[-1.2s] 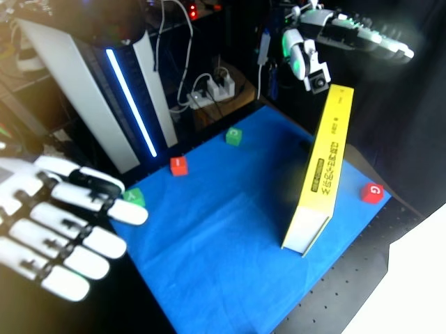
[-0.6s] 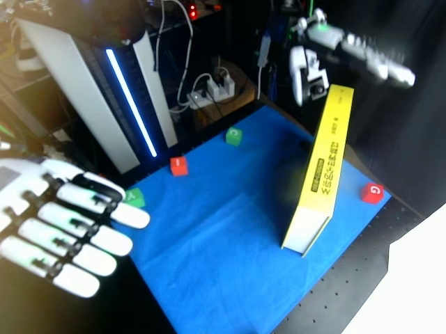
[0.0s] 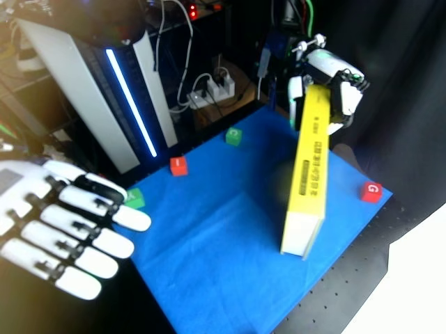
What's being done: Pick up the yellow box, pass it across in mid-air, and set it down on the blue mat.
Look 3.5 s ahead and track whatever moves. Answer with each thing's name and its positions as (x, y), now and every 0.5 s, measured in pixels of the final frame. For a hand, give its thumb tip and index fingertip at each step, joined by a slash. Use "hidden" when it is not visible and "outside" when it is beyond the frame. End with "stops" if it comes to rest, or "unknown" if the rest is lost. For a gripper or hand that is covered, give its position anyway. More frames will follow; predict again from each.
yellow box: (306, 173) (283, 167) (259, 161) (241, 161) (219, 182) (184, 212) (166, 223) (166, 227)
left robot hand: (125, 196)/(148, 223) (158, 182)/(182, 205) (191, 167)/(216, 187) (204, 158)/(230, 175) (172, 161)/(197, 181) (125, 184)/(144, 210) (106, 210)/(127, 244) (111, 215)/(148, 261)
right robot hand: (293, 128)/(330, 131) (275, 115)/(307, 122) (256, 102)/(284, 112) (243, 93)/(271, 102) (255, 88)/(323, 83) (292, 77)/(405, 59) (310, 71)/(415, 55) (313, 74)/(415, 55)

